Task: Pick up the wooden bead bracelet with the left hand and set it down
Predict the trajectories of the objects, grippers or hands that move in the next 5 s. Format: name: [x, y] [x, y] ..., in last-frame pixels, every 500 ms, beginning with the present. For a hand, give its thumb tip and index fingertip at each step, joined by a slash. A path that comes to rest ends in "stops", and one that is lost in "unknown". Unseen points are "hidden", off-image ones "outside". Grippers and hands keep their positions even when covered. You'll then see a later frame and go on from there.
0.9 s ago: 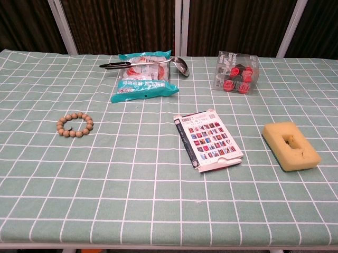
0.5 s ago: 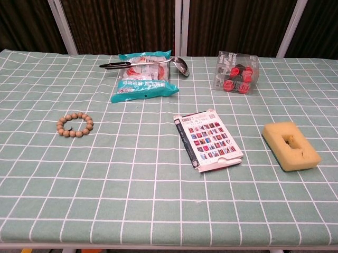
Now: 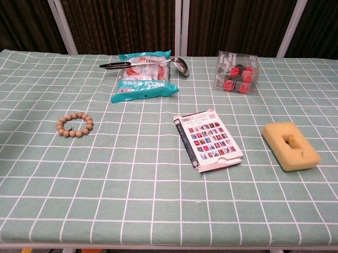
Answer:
wooden bead bracelet: [75, 125] [75, 125] [75, 125] [74, 125] [71, 126] [69, 125] [68, 120] [71, 107] [71, 96] stops
left robot hand: outside [36, 139]/[57, 116] [47, 139]/[63, 121] [56, 139]/[67, 126] [60, 138]/[65, 129] [65, 133]/[64, 127] [68, 118]/[66, 111] [71, 95]/[64, 97] [61, 69]/[60, 89] [59, 69]/[59, 89] [61, 72]/[60, 91]

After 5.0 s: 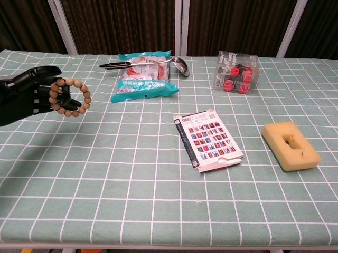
wooden bead bracelet: [70, 98] [71, 100] [72, 101] [74, 100] [75, 101] [77, 103] [75, 105] [70, 101] [71, 89] [67, 92] [78, 128]
left robot hand: [61, 72]/[60, 91] [63, 78]/[61, 92] [66, 83]/[62, 94] [67, 85]/[63, 94] [68, 88]/[65, 95] [69, 90]/[68, 97] [66, 90]/[74, 97] [54, 89]/[74, 93] [40, 75]/[78, 80] [53, 84]/[71, 85] [42, 65]/[47, 62]

